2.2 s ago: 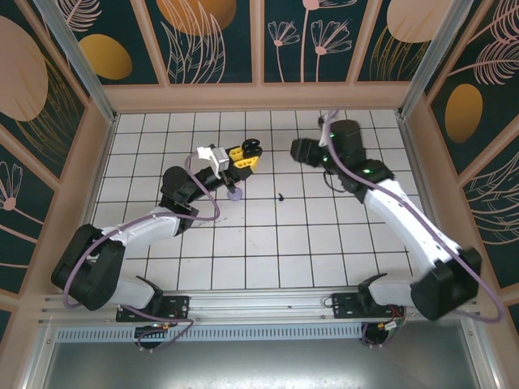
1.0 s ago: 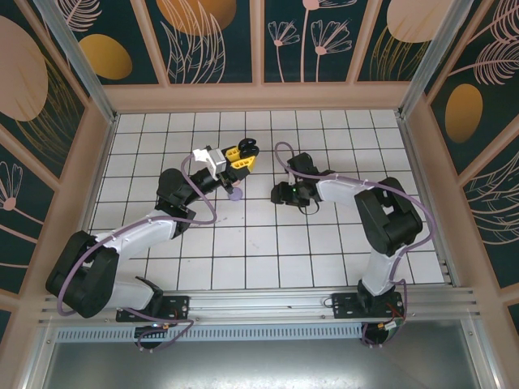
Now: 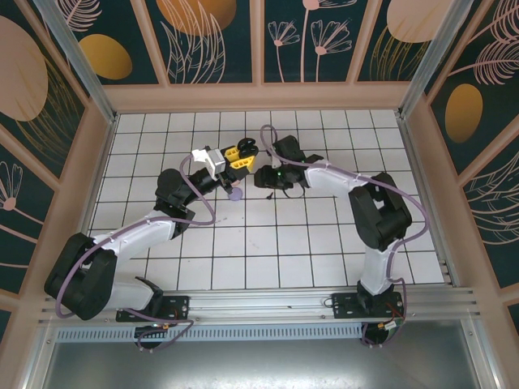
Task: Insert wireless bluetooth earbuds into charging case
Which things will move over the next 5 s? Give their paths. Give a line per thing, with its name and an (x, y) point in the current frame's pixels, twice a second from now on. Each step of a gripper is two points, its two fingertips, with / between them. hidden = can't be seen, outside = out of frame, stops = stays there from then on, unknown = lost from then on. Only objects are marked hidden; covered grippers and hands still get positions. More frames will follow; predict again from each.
robot's right gripper: (257, 182)/(267, 182) (256, 185)/(267, 185) (260, 191)/(271, 190) (260, 198)/(270, 198) (258, 196)/(269, 193) (261, 199)/(272, 195) (262, 198)/(270, 195) (263, 197)/(269, 196) (265, 197)/(267, 196) (271, 186)/(272, 186) (281, 149)/(282, 149)

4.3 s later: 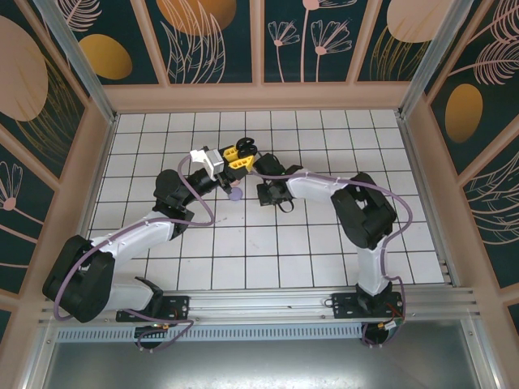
robot's right gripper: (268, 196)/(269, 196) (277, 165)/(279, 165) (283, 122)/(285, 122) (267, 108)/(269, 108) (254, 122)/(256, 122) (252, 124)/(254, 123) (251, 128)/(252, 127) (251, 129)/(252, 129) (250, 131)/(251, 131) stops

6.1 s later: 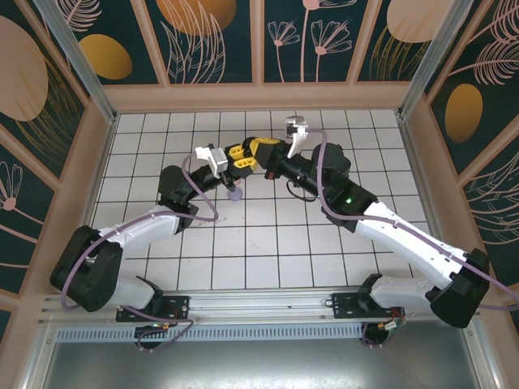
black charging case: (251, 148) (250, 144) (248, 142) (254, 147) (258, 156) (250, 164) (240, 196) (235, 209) hidden (233, 209) (233, 209)
robot's left gripper: (256, 150)/(258, 155) (255, 147)/(258, 152) (254, 145)/(257, 150) (257, 150)/(260, 155) (259, 155)/(262, 160) (253, 160)/(256, 164) (243, 198)/(246, 198) (236, 217)/(240, 216) (224, 209)/(239, 205) (185, 176)/(212, 171) (140, 172)/(173, 167)
robot's right gripper: (254, 142)/(255, 141) (247, 139)/(259, 135) (255, 124)/(271, 120) (251, 109)/(257, 108) (254, 140)/(255, 140) (298, 154)/(300, 155) (298, 174)/(303, 175) (297, 173)/(305, 174) (295, 168)/(309, 171) (321, 147)/(350, 154) (354, 170)/(383, 178)

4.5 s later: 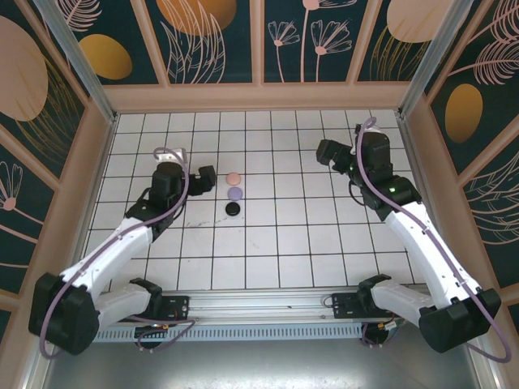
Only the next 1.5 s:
robot's left gripper: (181, 173)/(209, 168) (138, 173)/(171, 167) (136, 182)/(166, 176) (139, 176)/(168, 172)
robot's right gripper: (325, 146)/(355, 152) (354, 173)/(383, 180) (356, 179)/(384, 184) (350, 177)/(378, 179)

